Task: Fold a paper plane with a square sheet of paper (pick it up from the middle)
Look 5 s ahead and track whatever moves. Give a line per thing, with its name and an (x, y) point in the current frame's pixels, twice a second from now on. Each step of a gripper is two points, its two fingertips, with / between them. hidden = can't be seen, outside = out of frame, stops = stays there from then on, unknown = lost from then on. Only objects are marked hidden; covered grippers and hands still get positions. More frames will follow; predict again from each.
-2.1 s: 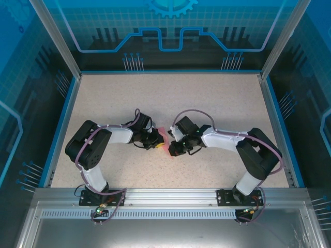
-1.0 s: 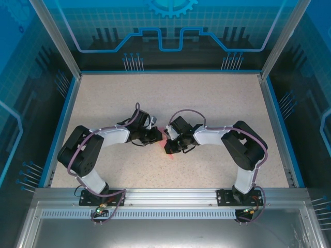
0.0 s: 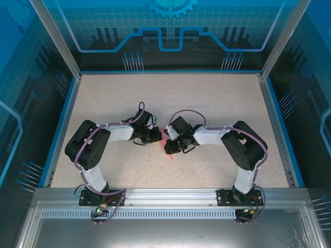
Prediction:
robot's left gripper: (160, 139)/(161, 139) (160, 139)/(161, 139) (160, 139)/(161, 139) (158, 137)/(159, 137) (156, 135)/(158, 134) (145, 122)/(146, 121) (153, 127)/(154, 126) (158, 137)/(158, 137) stops
robot's right gripper: (166, 152)/(166, 152) (164, 147)/(164, 147) (164, 149)/(164, 149) (165, 150)/(165, 150) (165, 150)/(165, 150) (165, 151)/(165, 151) (165, 151)/(165, 151) (165, 151)/(165, 151) (161, 144)/(161, 144) (163, 147)/(163, 147) (167, 156)/(167, 156)

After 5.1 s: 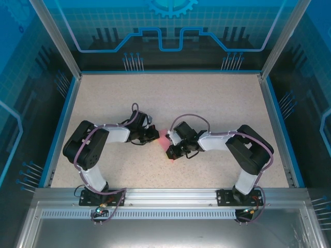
robot's left gripper: (158, 137)/(158, 137) (158, 137)/(158, 137) (158, 136)/(158, 136) (158, 136)/(159, 136) (166, 140)/(167, 140) (164, 143)/(165, 143) (156, 133)/(156, 133) (148, 128)/(148, 128) (143, 124)/(151, 120) (155, 137)/(167, 135) (157, 140)/(168, 139)
robot's right gripper: (168, 157)/(168, 157) (173, 164)/(173, 164) (173, 156)/(173, 156) (169, 150)/(169, 150) (170, 150)/(170, 150) (170, 151)/(170, 151) (170, 151)/(170, 151) (170, 151)/(170, 151) (167, 135)/(177, 135) (191, 134)/(207, 138) (193, 135)/(209, 140)

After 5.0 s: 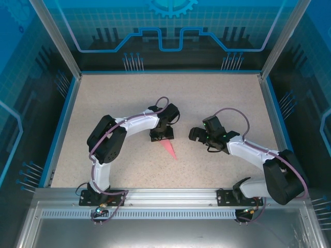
robot's left gripper: (157, 140)/(168, 139) (156, 140)/(166, 139) (155, 142)/(167, 140) (155, 140)/(169, 137) (157, 142)/(168, 140) (156, 141)/(168, 139) (156, 141)/(168, 139) (157, 141)/(168, 140) (155, 140)/(166, 139) (157, 141)/(162, 141) (159, 135)/(159, 135)

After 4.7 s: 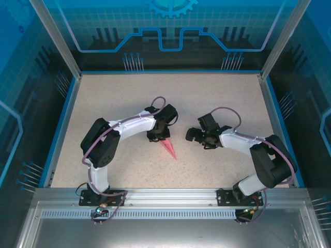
pink folded paper plane: (164, 141) (169, 132) (176, 130) (175, 137) (174, 141) stops
robot's left gripper: (158, 140)/(160, 139) (161, 129)/(162, 129) (170, 126)/(170, 126) (171, 133)/(171, 133) (168, 138)/(168, 138) stops
robot's right gripper: (190, 137)/(205, 142) (190, 132)/(205, 137) (194, 126)/(209, 132) (183, 133)/(194, 135) (172, 137)/(180, 137) (169, 139)/(179, 138) (169, 141)/(182, 140) (168, 146)/(179, 145) (168, 148)/(178, 148) (168, 150)/(176, 149) (172, 148)/(177, 147)

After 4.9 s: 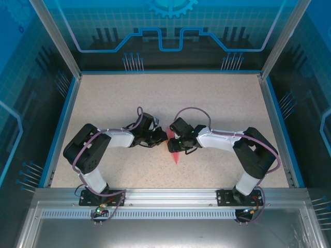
pink folded paper plane: (173, 142) (174, 143) (176, 142) (179, 139) (179, 139) (175, 123) (177, 117) (177, 116) (179, 115) stops
robot's left gripper: (167, 139)/(168, 139) (167, 140)/(168, 139) (157, 138)/(165, 132) (138, 138)/(153, 130) (137, 138)/(152, 131) (135, 139)/(151, 132) (135, 140)/(151, 132) (135, 140)/(151, 133) (126, 119)/(144, 114) (97, 120)/(115, 112) (98, 123)/(116, 119)
robot's right gripper: (171, 148)/(177, 147) (173, 148)/(176, 147) (178, 146)/(179, 146) (181, 141)/(182, 141) (181, 142)/(182, 142) (177, 127)/(178, 127) (178, 120)/(180, 120) (177, 119)/(180, 119) (179, 97)/(194, 99) (229, 110)/(248, 115) (229, 123)/(248, 126)

